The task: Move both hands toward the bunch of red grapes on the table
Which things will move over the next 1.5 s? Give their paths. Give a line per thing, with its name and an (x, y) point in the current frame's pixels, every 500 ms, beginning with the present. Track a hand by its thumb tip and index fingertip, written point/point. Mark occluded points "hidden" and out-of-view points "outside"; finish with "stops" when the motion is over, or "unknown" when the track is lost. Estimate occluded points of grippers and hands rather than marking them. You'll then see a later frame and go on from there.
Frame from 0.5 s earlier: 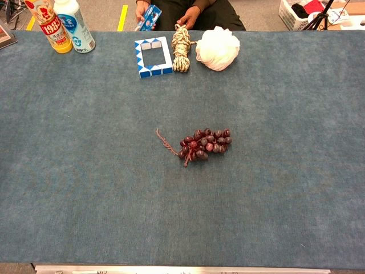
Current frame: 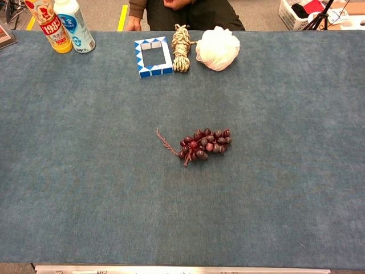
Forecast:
left robot hand: outside (1, 104)/(9, 38) (20, 115)/(39, 54) (42, 133)/(72, 78)
right robot hand: outside (362, 78)/(334, 22) (324, 103)/(284, 56) (293, 127)/(245, 88)
human hand on the right: (165, 5)/(168, 2) (160, 8)/(163, 4) (157, 10)/(161, 5) (157, 10)/(161, 5)

